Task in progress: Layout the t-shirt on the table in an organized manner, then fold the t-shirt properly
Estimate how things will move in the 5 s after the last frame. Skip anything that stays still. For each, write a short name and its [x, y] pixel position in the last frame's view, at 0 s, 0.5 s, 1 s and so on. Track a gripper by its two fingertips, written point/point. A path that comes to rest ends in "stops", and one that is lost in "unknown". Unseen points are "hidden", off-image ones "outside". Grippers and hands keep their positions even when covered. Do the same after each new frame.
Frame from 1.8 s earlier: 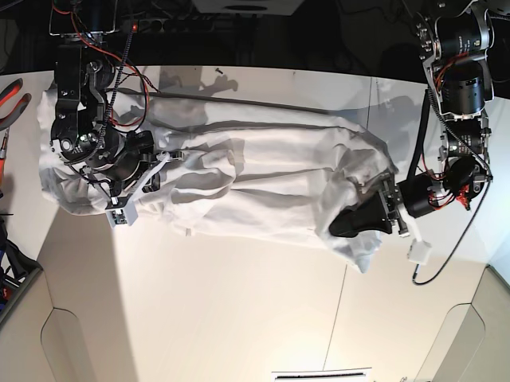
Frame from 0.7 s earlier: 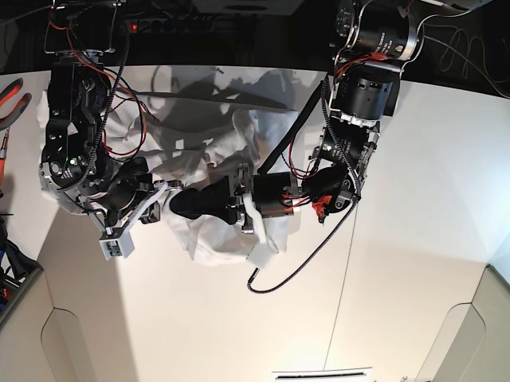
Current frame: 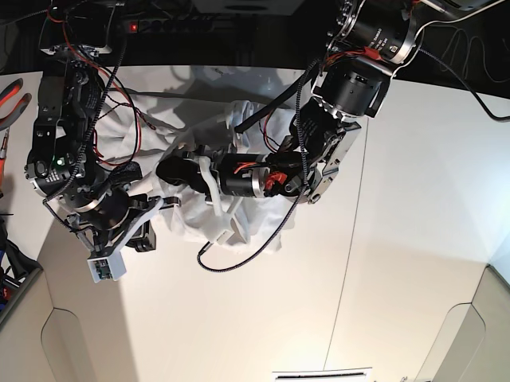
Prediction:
white t-shirt: [174, 166] [171, 165] [169, 165] [167, 163] [165, 162] [163, 161] [162, 160] [156, 161] [151, 163] [179, 180] [214, 199]
robot's left gripper: [170, 170]/[168, 169] [153, 182]/[145, 178] [192, 223]/[183, 218] [244, 222]/[233, 217] [222, 209]/[207, 196] [172, 214]/[155, 199] [174, 213]/[157, 197] [149, 214]/[135, 193] [128, 227]/[113, 207] [162, 256]/[145, 247] [191, 202]/[191, 201]
robot's right gripper: [146, 246]/[145, 246] [143, 248]/[143, 248] [118, 257]/[117, 257] [46, 240]/[46, 240] [40, 228]/[39, 228] [40, 228]/[39, 228] [41, 229]/[40, 229] stops

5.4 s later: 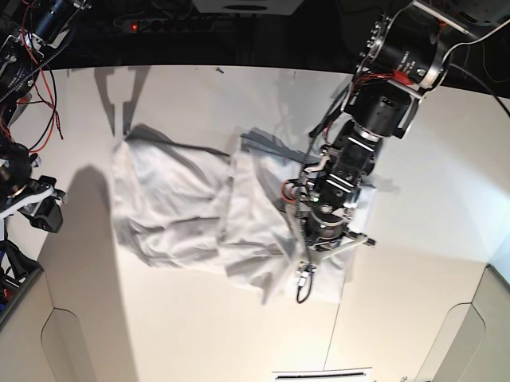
white t-shirt: [243, 215] [268, 228] [268, 228] [259, 222] [249, 215] [259, 213] [269, 201] [273, 198] [274, 196] [281, 197] [289, 193]
robot's left gripper: [318, 228]/[318, 228] [331, 214]/[331, 213] [328, 210]/[327, 210] [320, 205]/[320, 205] [286, 177]/[285, 177] [277, 172]/[276, 172] [273, 174]/[272, 174] [293, 201]/[292, 201] [329, 191]/[329, 191] [327, 176]/[326, 176] [322, 177]/[322, 177]
robot's right gripper: [54, 228]/[46, 225] [113, 241]/[101, 233] [136, 229]/[123, 220] [179, 233]/[166, 224] [158, 246]/[156, 246] [234, 252]/[232, 252] [290, 225]/[288, 225] [294, 226]/[292, 227] [292, 225]/[290, 226] [305, 222]/[303, 223] [320, 191]/[318, 192]

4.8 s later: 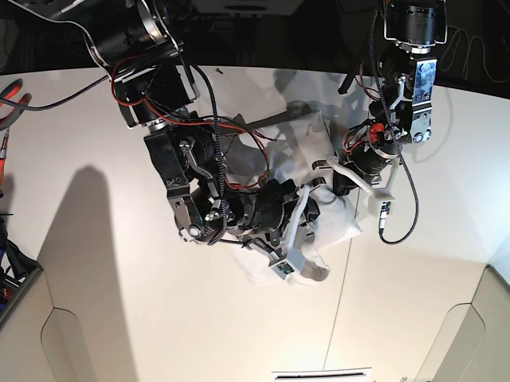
white t-shirt: [287, 197] [289, 193] [289, 193] [282, 196] [280, 197] [279, 196] [279, 196] [277, 196] [276, 196] stops
robot's left gripper: [323, 176]/[322, 176] [322, 177]/[321, 177] [319, 177]/[318, 177] [310, 195]/[310, 195] [309, 194]/[308, 194] [304, 205]/[303, 205] [311, 194]/[310, 194] [304, 217]/[300, 216] [415, 188]/[403, 187] [401, 194]/[389, 194] [370, 274]/[359, 271]
robot's right gripper: [311, 214]/[308, 216] [325, 186]/[323, 187] [337, 186]/[333, 188] [345, 208]/[339, 213] [348, 203]/[330, 218] [345, 218]/[326, 238] [346, 194]/[327, 226] [341, 225]/[319, 264] [293, 323]/[251, 340] [238, 323]/[197, 337] [224, 292]/[188, 302]

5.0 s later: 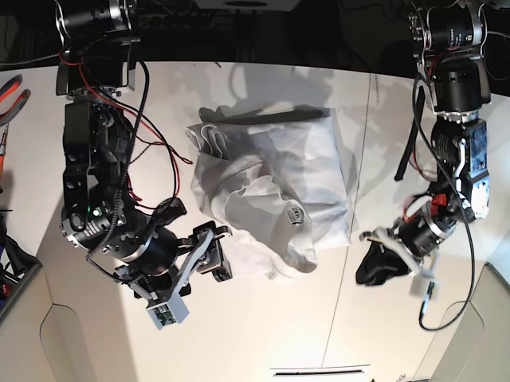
white t-shirt: [272, 196] [272, 196] [272, 196] [291, 185] [303, 171] [303, 171] [328, 194] [335, 200] [335, 200] [337, 201] [296, 229]
robot's left gripper: [367, 278]/[357, 276] [342, 286]/[332, 283] [340, 285]/[330, 282] [340, 285]/[330, 282] [326, 266]/[316, 263] [297, 208]/[288, 201] [343, 239]/[332, 236] [317, 270]/[307, 267] [392, 291]/[383, 291] [411, 282]/[402, 283] [411, 282]/[402, 284]
robot's right gripper: [224, 290]/[188, 301] [166, 270]/[136, 273] [187, 250]/[187, 250] [277, 227]/[277, 227] [291, 188]/[291, 188] [289, 189]/[288, 189] [289, 186]/[289, 186] [286, 186]/[286, 186] [312, 276]/[302, 286] [315, 235]/[314, 236] [237, 229]/[236, 229]

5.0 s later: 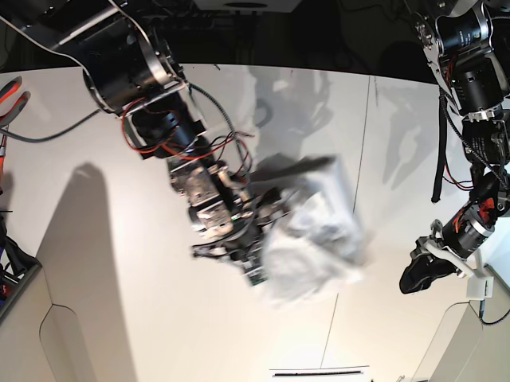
white t-shirt: [296, 229] [191, 263] [193, 250] [193, 249] [180, 247] [129, 230] [88, 216] stops
robot's left gripper: [411, 282]/[402, 284] [404, 267]/[396, 268] [376, 264]/[368, 265] [366, 251]/[357, 251] [359, 240]/[350, 240] [358, 240]/[349, 240] [358, 240]/[349, 239] [378, 250]/[369, 249] [491, 149]/[485, 150] outside outside
robot's right gripper: [237, 229]/[236, 229] [140, 224]/[139, 224] [176, 290]/[175, 290] [193, 288]/[192, 289] [158, 243]/[158, 243] [107, 222]/[106, 222] [70, 215]/[70, 215] [54, 276]/[54, 276] [66, 159]/[65, 159] [48, 49]/[48, 49] outside

